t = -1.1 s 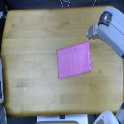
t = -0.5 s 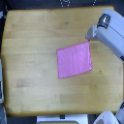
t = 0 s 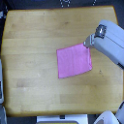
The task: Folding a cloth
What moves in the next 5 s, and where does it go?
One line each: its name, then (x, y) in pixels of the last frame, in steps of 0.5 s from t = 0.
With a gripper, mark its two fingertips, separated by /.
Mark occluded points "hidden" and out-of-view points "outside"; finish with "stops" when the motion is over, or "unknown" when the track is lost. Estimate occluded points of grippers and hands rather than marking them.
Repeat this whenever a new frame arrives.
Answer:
pink cloth: (74, 60) (74, 60) (74, 60) (74, 60) (75, 60) (75, 60) (75, 59) (75, 59) (74, 60) (71, 61) (68, 63)
robot gripper: (87, 48)/(97, 48) (86, 50)/(96, 51) (85, 53)/(95, 53) (85, 56)/(94, 56) (87, 58)/(92, 58) (87, 58)/(91, 58) (88, 57)/(89, 57) (88, 57)/(89, 57) (83, 58)/(85, 58) (75, 59)/(76, 59) (66, 61)/(68, 61)

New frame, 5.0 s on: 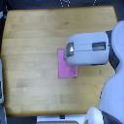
pink cloth: (68, 63) (65, 64) (64, 63) (64, 63) (63, 63) (63, 63) (62, 63) stops
robot gripper: (66, 61)/(68, 61) (61, 63)/(62, 63) (59, 58)/(60, 58) (59, 58)/(60, 58) (58, 59)/(60, 59) (56, 60)/(60, 60) (55, 59)/(61, 59) (55, 57)/(63, 57) (54, 55)/(64, 55) (56, 49)/(66, 50) (60, 39)/(71, 40)

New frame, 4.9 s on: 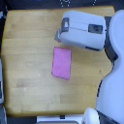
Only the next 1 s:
robot gripper: (59, 42)/(70, 43) (63, 25)/(76, 26) (75, 19)/(89, 20)

